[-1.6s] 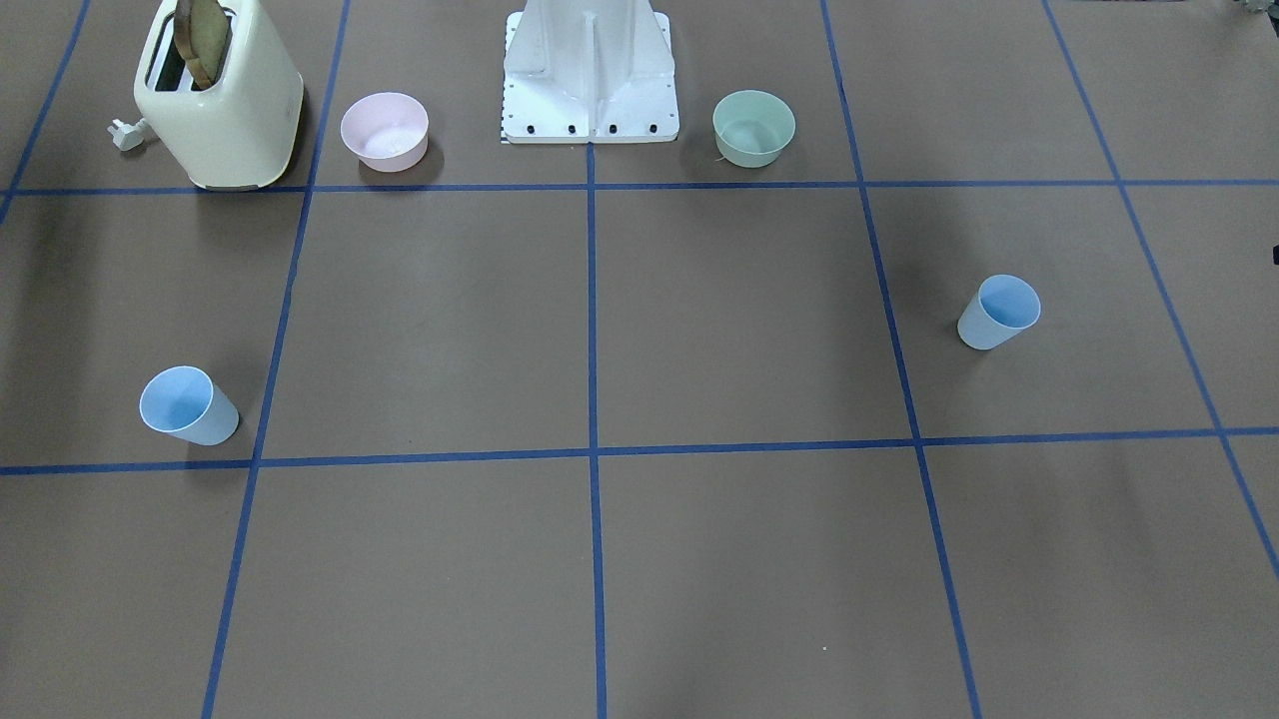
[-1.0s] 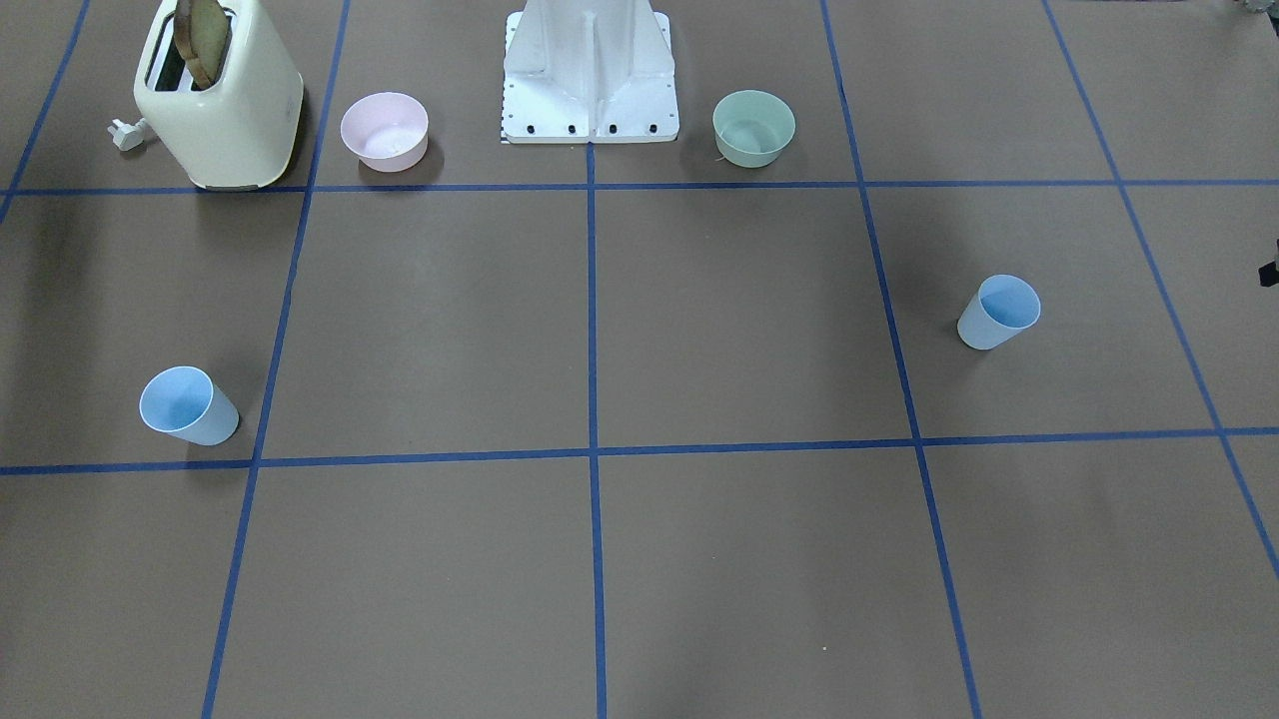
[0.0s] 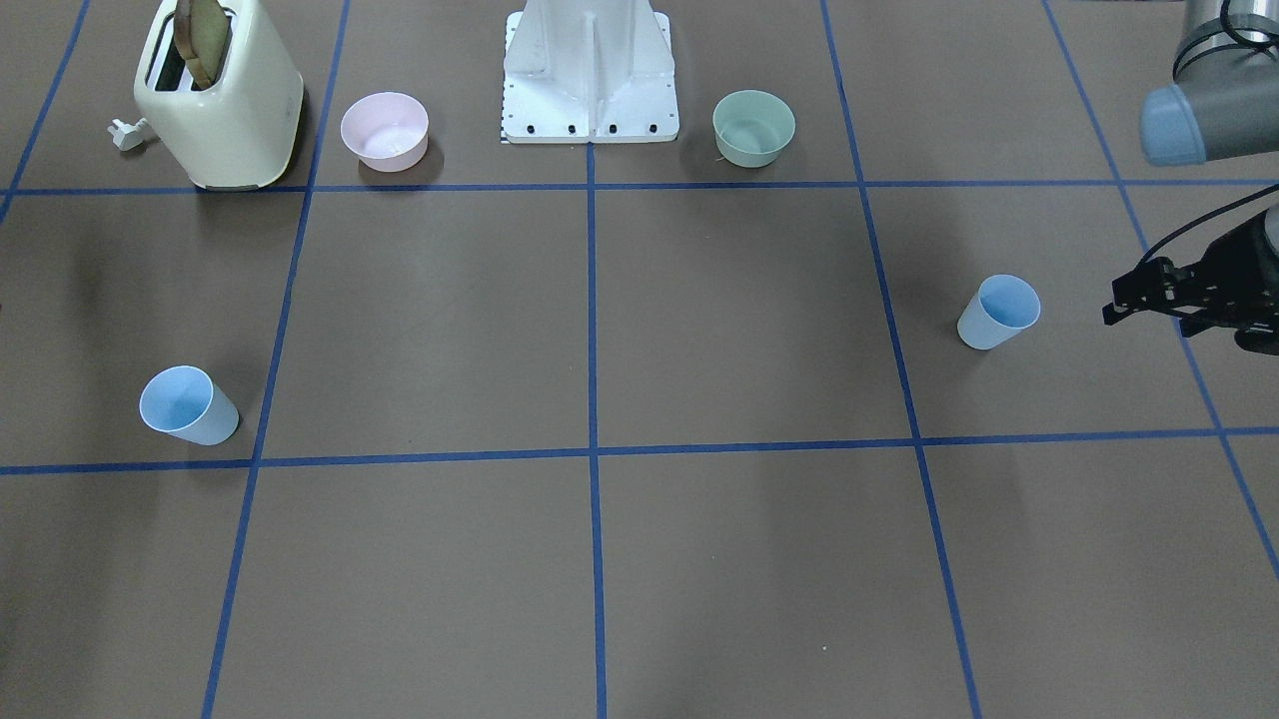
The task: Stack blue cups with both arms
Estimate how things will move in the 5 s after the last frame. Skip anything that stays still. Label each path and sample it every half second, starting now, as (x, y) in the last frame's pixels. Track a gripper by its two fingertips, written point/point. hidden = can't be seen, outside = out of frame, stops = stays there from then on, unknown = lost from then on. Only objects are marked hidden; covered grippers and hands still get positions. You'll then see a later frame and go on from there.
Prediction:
light blue cup: (997, 312) (997, 312) (997, 312) (997, 312) (991, 313) (956, 324) (921, 334) (851, 333) (765, 326) (680, 320) (633, 305)
robot's left gripper: (1184, 330)/(1112, 318) (1121, 313)/(1056, 301) (1084, 305)/(1024, 294) (1052, 302)/(1012, 294) (1029, 300)/(1007, 296) (1008, 303)/(1007, 303) (963, 322)/(962, 322) (880, 329)/(879, 329) (763, 309)/(761, 309) (698, 306)/(697, 306) (665, 292)/(663, 292)
robot's right gripper: outside (54, 330)/outside (72, 331)/outside (90, 338)/(4, 357) (104, 347)/(18, 367) (107, 351)/(23, 371) (120, 366)/(38, 385) (134, 380)/(61, 398) (145, 403)/(77, 419) (174, 418)/(109, 434) (175, 420)/(116, 434)

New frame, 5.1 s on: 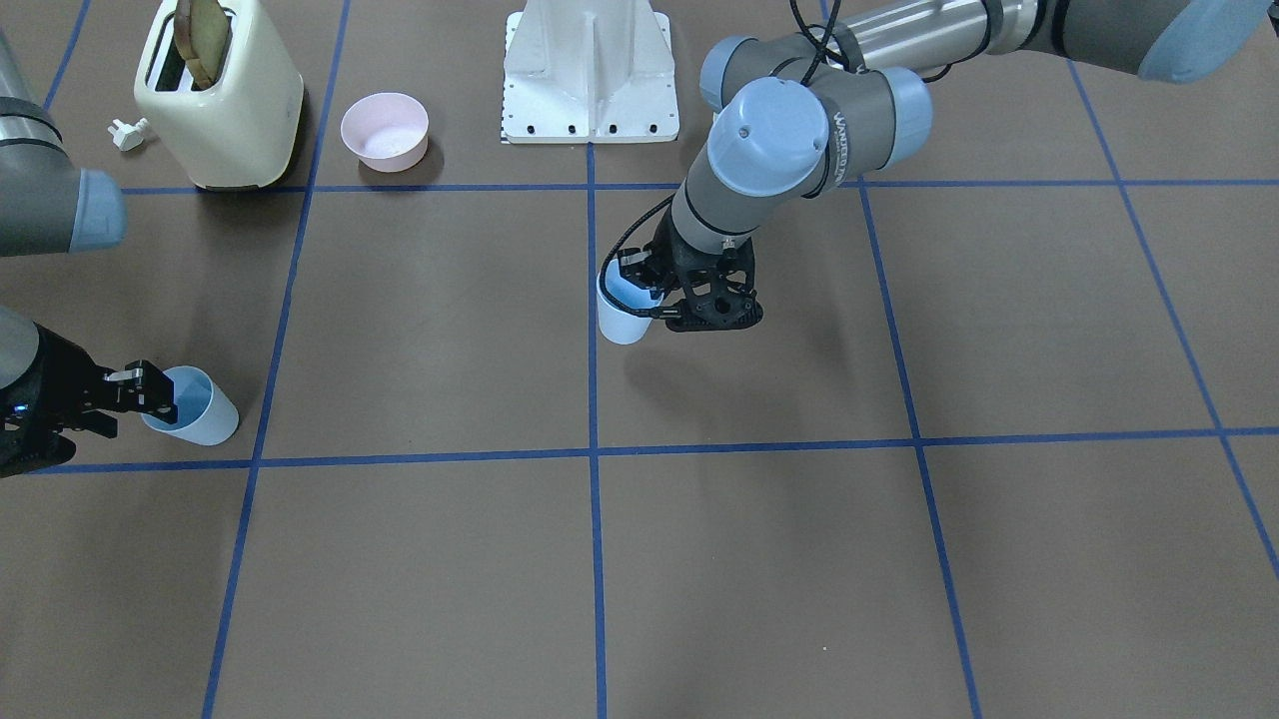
light blue cup: (627, 304) (615, 309) (603, 314) (594, 320) stops
light blue cup: (190, 405) (196, 408) (201, 410) (207, 411) (214, 410) (233, 411) (260, 415) (300, 402) (348, 383) (435, 351) (523, 319)
robot's left gripper: (661, 291)/(659, 291) (637, 299)/(636, 299) (631, 304)/(629, 304) (626, 307)/(624, 307) (625, 307)/(619, 306) (635, 307)/(609, 306) (681, 311)/(636, 309) (791, 320)/(737, 314) (898, 325)/(825, 309) (962, 335)/(888, 315) (1006, 341)/(933, 319)
robot's right gripper: (175, 420)/(116, 434) (166, 425)/(136, 432) (165, 427)/(162, 428) (174, 425)/(171, 426) (180, 424)/(177, 424) (189, 425)/(186, 426) (216, 429)/(214, 430) (275, 416)/(272, 416) (365, 374)/(362, 374) (454, 346)/(451, 346) (522, 318)/(519, 318)

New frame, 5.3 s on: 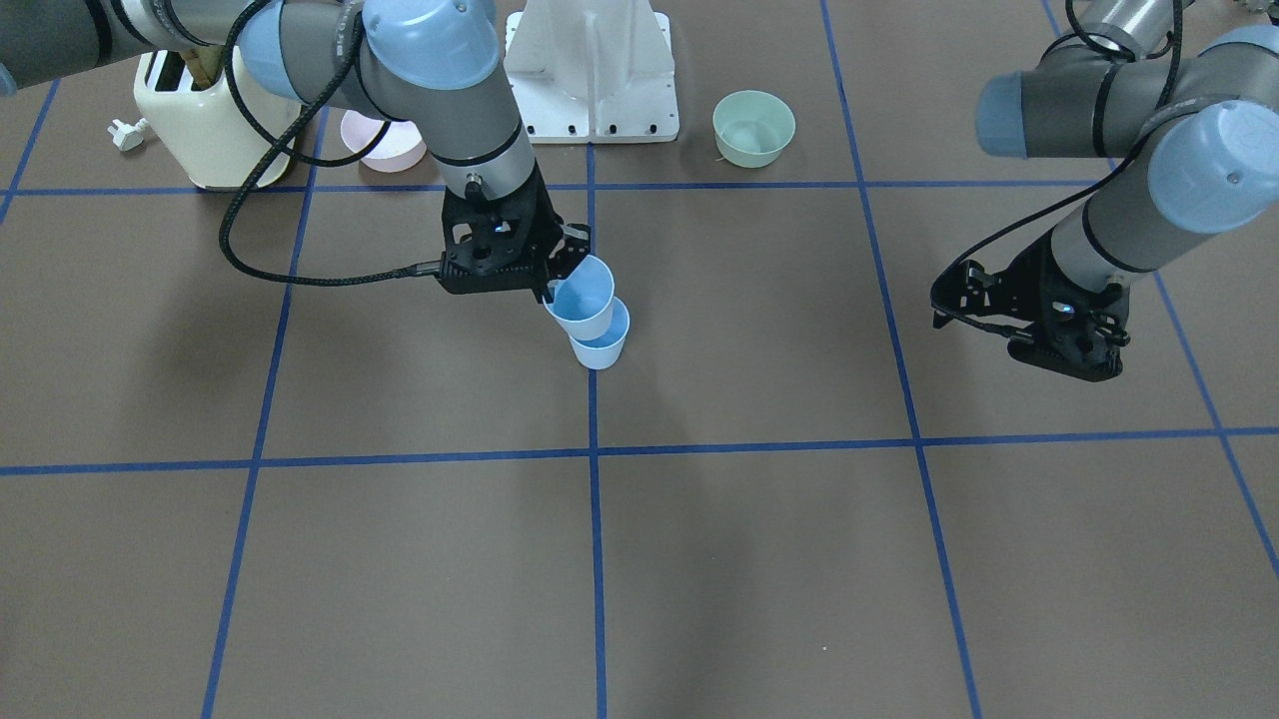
light blue cup: (582, 298) (589, 294) (591, 294) (593, 303) (594, 314) stops
robot's left gripper: (1013, 341)/(939, 320) (1014, 342)/(940, 321) (1014, 342)/(940, 321) (1014, 342)/(940, 320) (1014, 342)/(940, 320) (1031, 346)/(955, 325) (1081, 359)/(1003, 335) (1182, 368)/(1099, 340) outside/(1225, 341) outside outside
robot's right gripper: (547, 304)/(545, 305) (557, 300)/(554, 300) (560, 299)/(557, 300) (562, 300)/(557, 300) (578, 297)/(542, 299) (561, 304)/(486, 309) (434, 356)/(345, 360) (257, 402)/(160, 401) outside outside outside

